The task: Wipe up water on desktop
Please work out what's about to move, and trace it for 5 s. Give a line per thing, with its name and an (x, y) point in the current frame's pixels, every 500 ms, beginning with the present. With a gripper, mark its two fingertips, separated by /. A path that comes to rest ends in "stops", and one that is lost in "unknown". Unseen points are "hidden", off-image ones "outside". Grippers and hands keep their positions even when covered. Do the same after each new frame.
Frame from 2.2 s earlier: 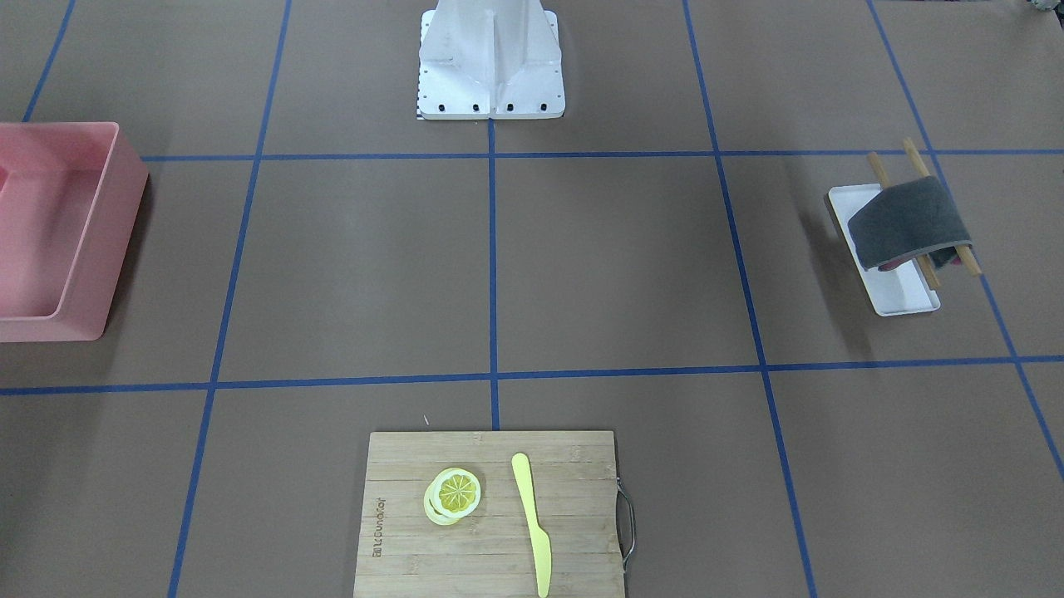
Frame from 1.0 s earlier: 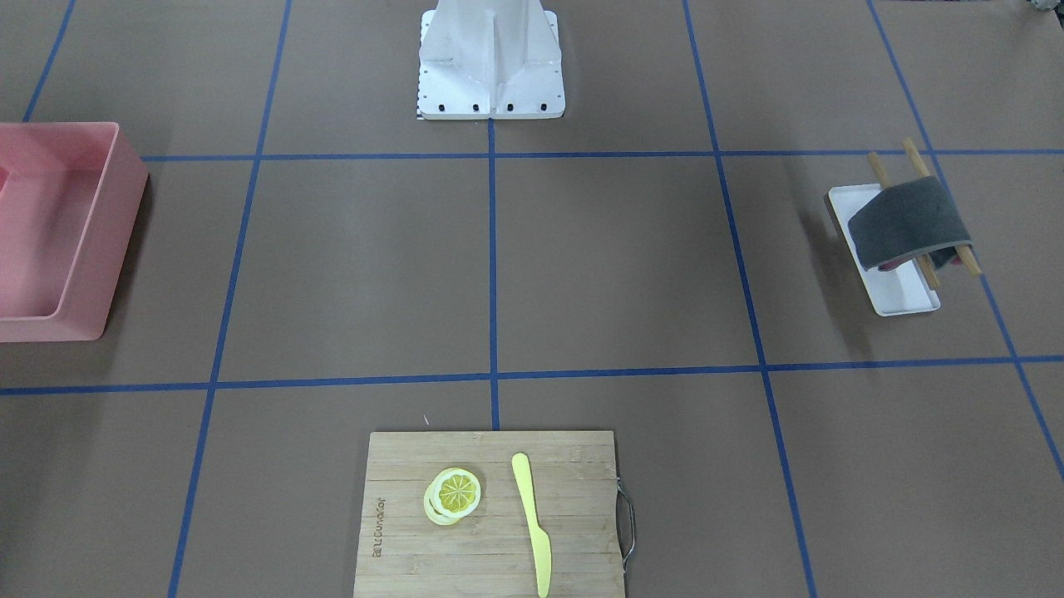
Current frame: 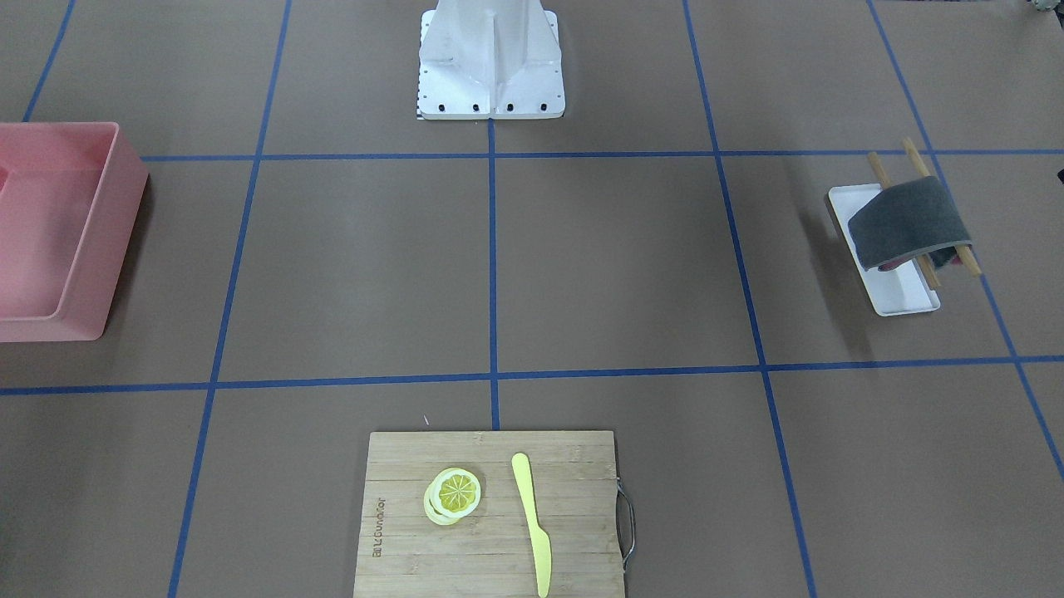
dark grey cloth: (909, 224) (909, 224) (909, 224) (909, 224) (909, 224) (909, 224) (907, 225) (904, 226) (898, 226) (891, 227) (887, 227)
robot's left gripper: outside outside/(1062, 188) outside/(1008, 199) (1028, 203)/(975, 205) (1004, 209)/(953, 215) (989, 217)/(942, 222) (972, 225)/(932, 230) (951, 230)/(940, 232) (939, 224)/(928, 225) stops
robot's right gripper: outside outside outside (14, 242)/outside (15, 242)/outside (17, 242)/outside (23, 242)/outside stops

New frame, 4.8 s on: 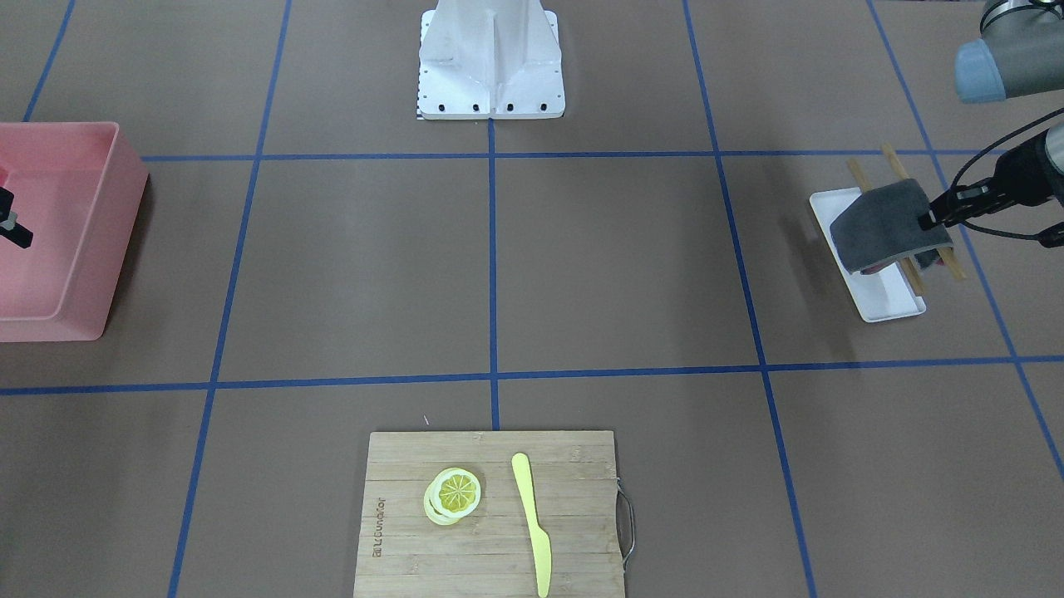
dark grey cloth: (886, 228) (890, 225) (828, 230) (727, 240) (620, 251) (509, 263) (468, 243) (470, 229) (483, 224) (418, 229) (342, 235)
robot's left gripper: (946, 221)/(921, 224) (933, 221)/(930, 221) (907, 205)/(906, 205) (785, 219)/(784, 219) (589, 245)/(588, 245) (494, 255)/(493, 255) (470, 227)/(469, 227) (463, 208)/(462, 209) (469, 206)/(466, 207) (541, 200)/(500, 215) (655, 229)/(613, 245)
robot's right gripper: (27, 242)/outside (27, 242)/outside (31, 242)/outside (138, 256)/(72, 285) (365, 214)/(299, 247) (471, 171)/(407, 207) (483, 177)/(417, 209) (500, 180)/(448, 208) (484, 190)/(480, 192) (445, 186)/(442, 187) (363, 219)/(360, 219)

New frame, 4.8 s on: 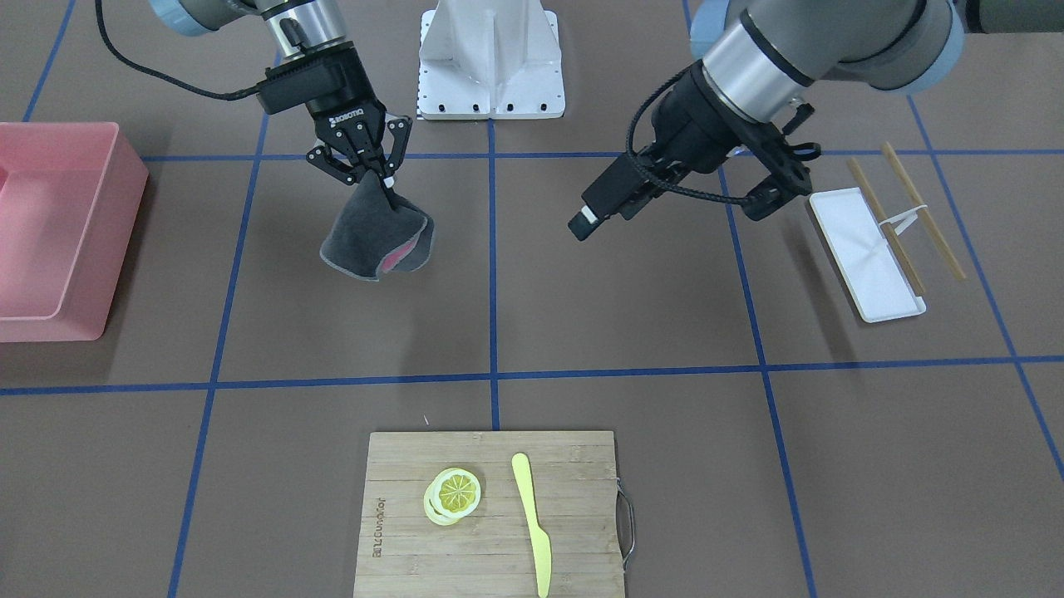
dark grey cloth: (377, 233) (281, 239) (310, 240) (352, 242) (390, 242) (394, 236) (399, 231) (305, 221) (161, 208) (44, 201) (38, 219)
robot's left gripper: (619, 215)/(576, 232) (715, 254)/(671, 266) (757, 269)/(713, 280) (778, 266)/(736, 277) (824, 269)/(784, 281) (912, 286)/(869, 295) (990, 287)/(941, 289) (1021, 286)/(968, 287) (1025, 286)/(972, 287) (1027, 283)/(975, 284) (1034, 281)/(982, 282)
robot's right gripper: (391, 209)/(389, 210) (299, 217)/(297, 217) (254, 215)/(251, 215) (379, 207)/(377, 207) (381, 219)/(379, 219) (281, 215)/(279, 215) (397, 199)/(394, 199) (336, 195)/(334, 195) (169, 180)/(166, 180) (25, 162)/(22, 163) outside

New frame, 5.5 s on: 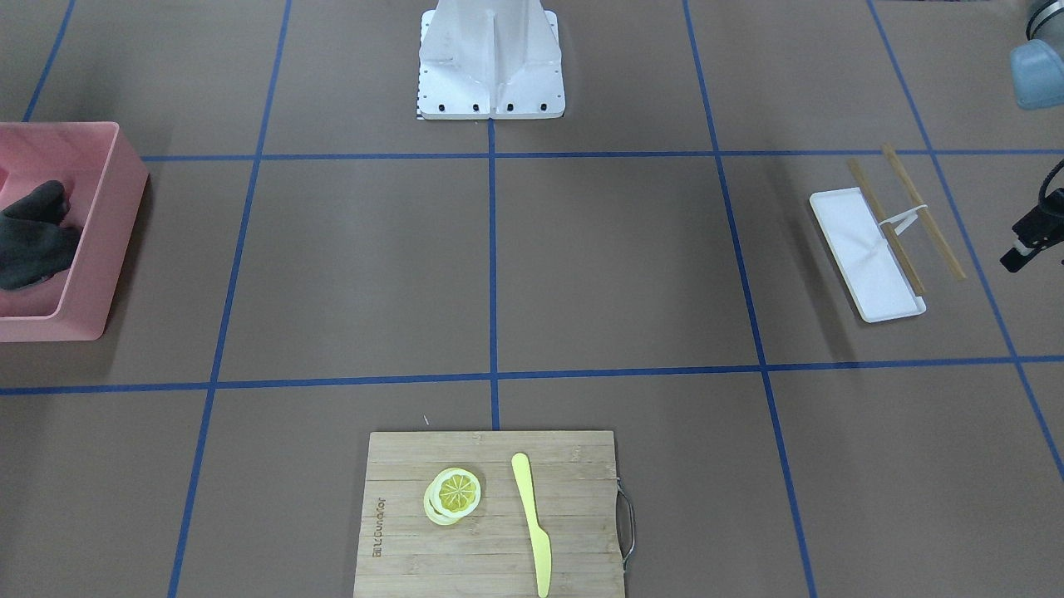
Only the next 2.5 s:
robot's left gripper: outside/(1009, 268) outside/(1026, 250) outside/(1039, 231) stops

